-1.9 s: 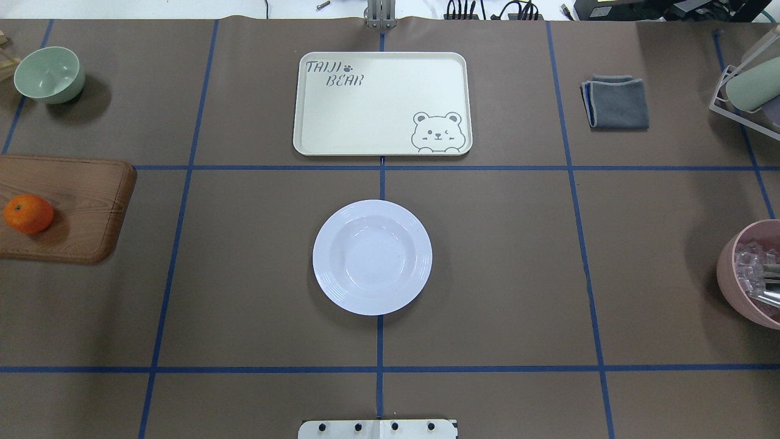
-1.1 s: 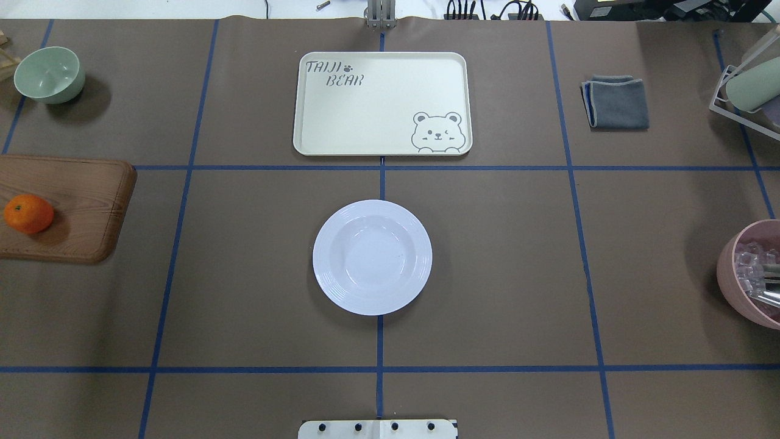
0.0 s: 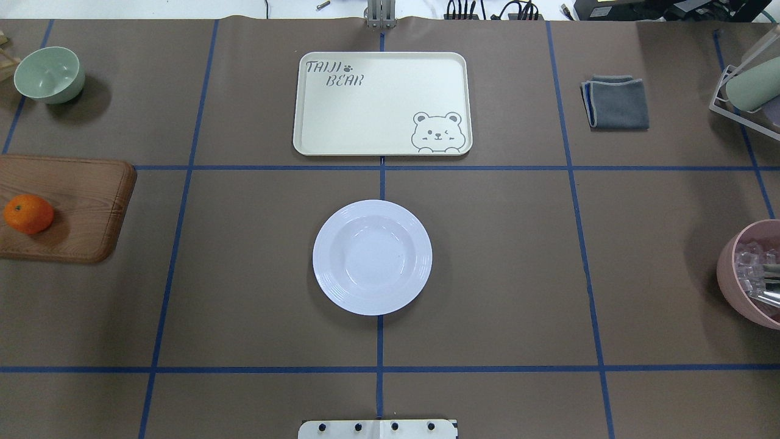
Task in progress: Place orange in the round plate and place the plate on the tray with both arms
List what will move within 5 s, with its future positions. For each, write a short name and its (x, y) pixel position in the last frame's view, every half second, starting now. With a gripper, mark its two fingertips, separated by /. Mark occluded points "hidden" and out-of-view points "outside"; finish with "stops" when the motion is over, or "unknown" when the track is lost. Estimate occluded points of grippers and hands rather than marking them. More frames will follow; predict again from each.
orange: (28, 213) (28, 213) (28, 213) (28, 213) (28, 214) (27, 214) (26, 215) (24, 215) (25, 212) (37, 192) (121, 149)
robot's left gripper: outside outside outside/(34, 170) outside/(42, 193) outside/(43, 201) (2, 205)/(45, 207) (4, 205)/(47, 207) (3, 209)/(46, 211) (3, 215)/(45, 216) (16, 200)/(52, 201) (94, 142)/(137, 139)

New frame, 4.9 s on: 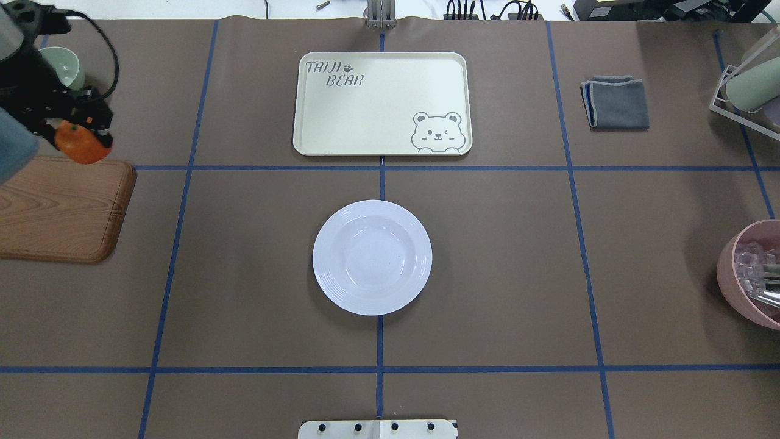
orange: (83, 141) (215, 167) (309, 209) (364, 245) (370, 258) stops
robot's left gripper: (60, 151)/(102, 150) (206, 174)/(248, 165) (323, 223)/(360, 212) (344, 249)/(379, 240) (351, 259)/(386, 250) (344, 242)/(389, 231) (264, 175)/(312, 165) (188, 101)/(239, 95) (138, 80)/(191, 80) (132, 80)/(185, 81) (132, 83)/(185, 83)
robot's right gripper: outside outside outside outside outside outside (695, 121)/(739, 129) (551, 144)/(588, 161) (470, 198)/(500, 216) (430, 224)/(456, 243) (419, 233)/(444, 250)

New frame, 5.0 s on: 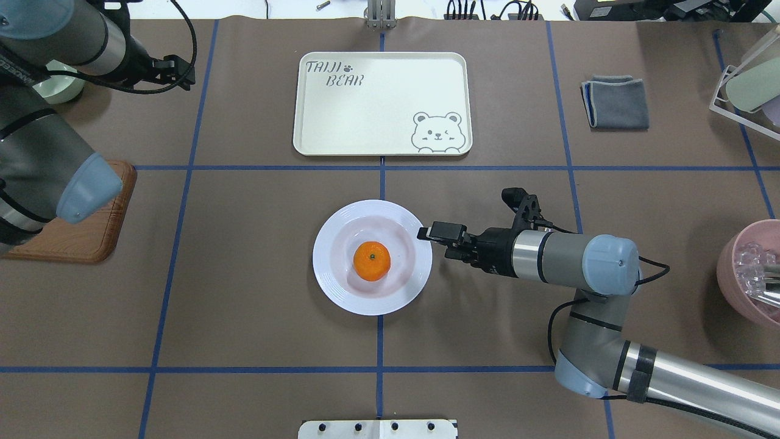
orange: (372, 261) (372, 261) (372, 261) (372, 261) (358, 257) (340, 231) (325, 198) (347, 101) (360, 95) (367, 88) (372, 91)
white round plate: (372, 257) (372, 257) (372, 257) (372, 257) (359, 253) (344, 232) (333, 205) (354, 105) (367, 100) (376, 93) (381, 96)
robot's left gripper: (132, 83)/(185, 83) (133, 85)/(185, 86) (133, 86)/(185, 87) (133, 88)/(185, 88) (133, 89)/(185, 90) (132, 89)/(184, 90) (129, 92)/(181, 93) (129, 93)/(180, 94) (128, 94)/(180, 94) (124, 98)/(175, 98) (122, 99)/(173, 100)
robot's right gripper: (419, 233)/(444, 250) (403, 242)/(429, 259) (396, 243)/(422, 260) (389, 243)/(416, 261) (387, 246)/(400, 255) (376, 239)/(378, 241) (377, 179)/(380, 181) (385, 114)/(387, 117) (393, 111)/(396, 114) (410, 90)/(419, 102) (443, 101)/(479, 121)

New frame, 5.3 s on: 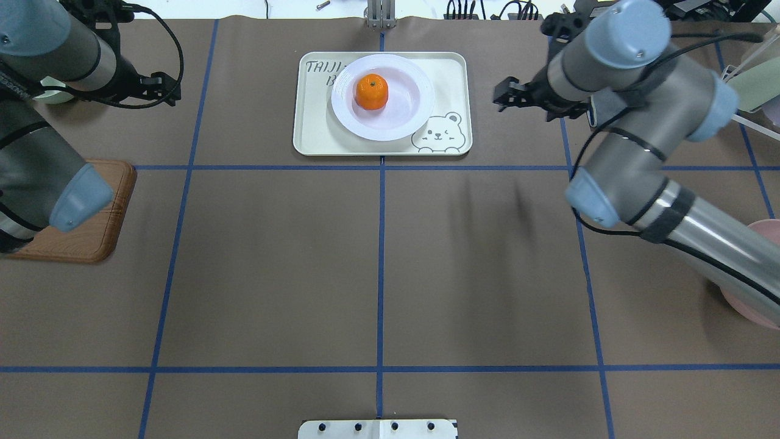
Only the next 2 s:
robot's left gripper: (118, 99)/(170, 99) (35, 85)/(90, 89) outside outside outside
robot's right gripper: (495, 108)/(538, 118) (672, 135)/(723, 128) outside outside outside

